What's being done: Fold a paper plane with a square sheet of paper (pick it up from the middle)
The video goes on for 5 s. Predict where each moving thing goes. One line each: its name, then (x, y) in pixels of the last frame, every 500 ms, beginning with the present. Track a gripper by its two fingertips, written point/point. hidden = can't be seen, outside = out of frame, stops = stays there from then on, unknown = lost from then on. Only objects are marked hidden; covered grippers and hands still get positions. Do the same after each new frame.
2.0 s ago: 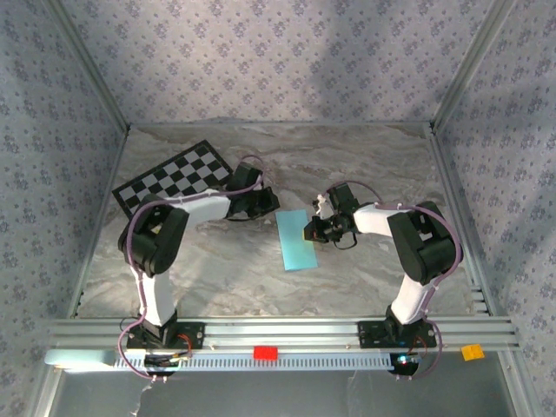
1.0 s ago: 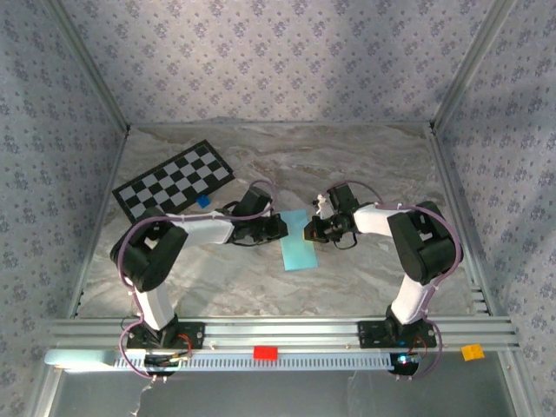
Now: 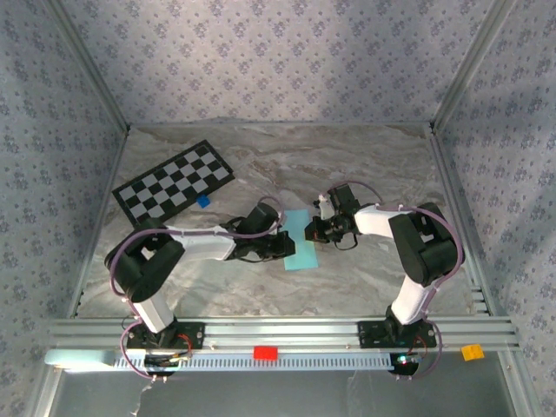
robot's left gripper: (294, 252)/(295, 251) (292, 266)/(293, 266) (290, 259)/(291, 259) (288, 224)/(289, 224) (287, 220)/(288, 220) (288, 226)/(289, 225) (289, 226)/(289, 225) (291, 225)/(292, 224) (290, 222)/(297, 220) (285, 215)/(296, 213) (279, 231)/(289, 232)
robot's right gripper: (306, 239)/(306, 239) (306, 239)/(306, 239) (306, 239)/(306, 239) (306, 234)/(310, 235) (316, 244)/(322, 247) (313, 253)/(320, 257) (309, 255)/(317, 260) (303, 243)/(310, 248) (304, 244)/(306, 246) (305, 243)/(307, 244) (304, 238)/(307, 240)

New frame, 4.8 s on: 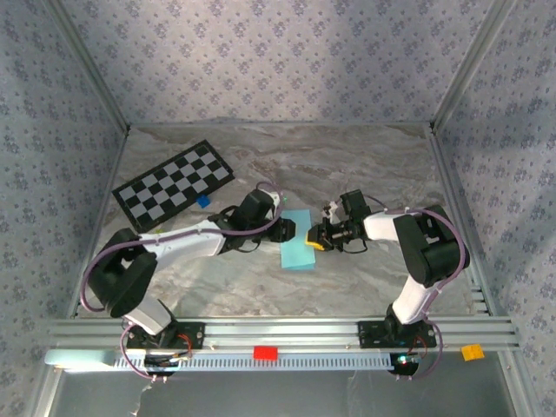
robot's left gripper: (283, 228)/(293, 229) (282, 237)/(294, 240) (302, 246)/(316, 256) (305, 256)/(320, 271) (304, 254)/(312, 264) (306, 259)/(306, 259) (305, 253)/(305, 253) (298, 251)/(298, 251) stops
robot's right gripper: (305, 241)/(307, 243) (305, 237)/(305, 238) (305, 238)/(305, 238) (305, 236)/(306, 237) (305, 236)/(306, 237) (305, 236)/(306, 237) (324, 222)/(331, 227) (327, 241)/(328, 242) (310, 258)/(311, 258) (315, 256)/(316, 256) (311, 252)/(311, 252)

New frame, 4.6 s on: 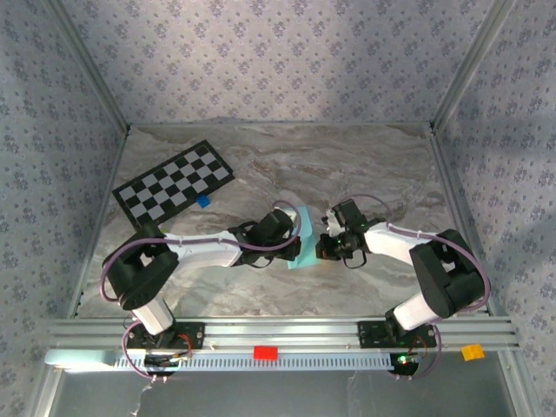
robot's left gripper: (298, 247)/(298, 247) (299, 249)/(299, 249) (293, 245)/(293, 245) (290, 244)/(290, 244) stops

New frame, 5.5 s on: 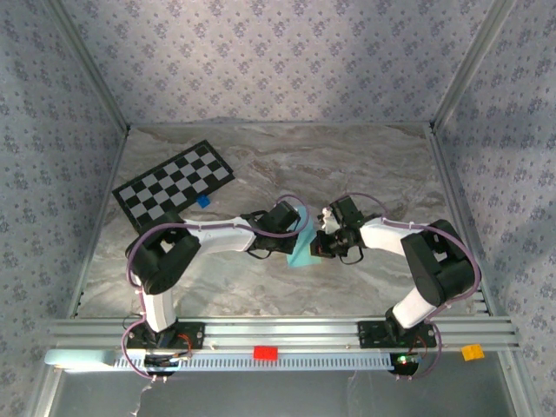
robot's right gripper: (311, 253)/(312, 253) (312, 253)/(312, 253) (312, 253)/(313, 253) (306, 236)/(306, 236) (299, 236)/(299, 236) (301, 241)/(301, 241) (306, 231)/(307, 231) (314, 231)/(314, 231) (306, 231)/(306, 231) (309, 234)/(309, 234) (304, 239)/(304, 240)

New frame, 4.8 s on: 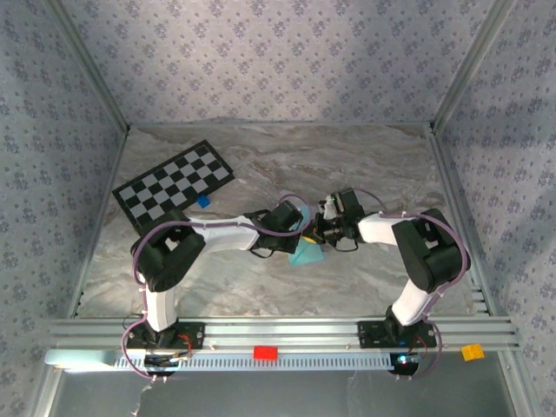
robot's left gripper: (291, 243)/(291, 243) (286, 241)/(294, 243) (286, 227)/(294, 227) (299, 230)/(300, 230) (308, 239)/(308, 239) (307, 250)/(307, 250) (303, 256)/(303, 256) (297, 261)/(297, 261) (297, 257)/(297, 257) (303, 248)/(303, 248) (297, 254)/(297, 254)

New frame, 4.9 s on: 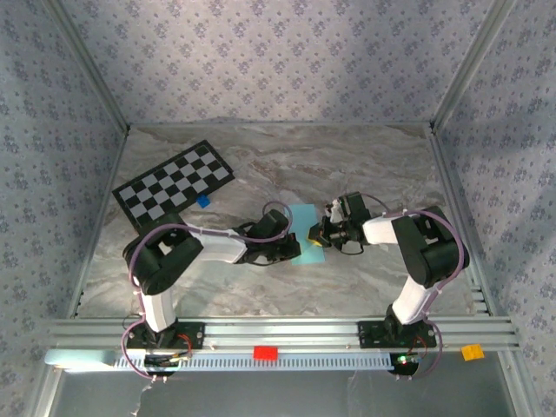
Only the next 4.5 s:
robot's left gripper: (298, 253)/(298, 253) (297, 254)/(297, 254) (297, 254)/(297, 254) (297, 254)/(297, 254) (295, 254)/(295, 254) (309, 244)/(309, 244) (304, 249)/(304, 249) (295, 260)/(296, 260) (304, 250)/(304, 250) (294, 263)/(294, 263)
robot's right gripper: (307, 238)/(307, 238) (299, 235)/(300, 235) (307, 239)/(307, 239) (308, 226)/(308, 226) (311, 237)/(311, 237) stops

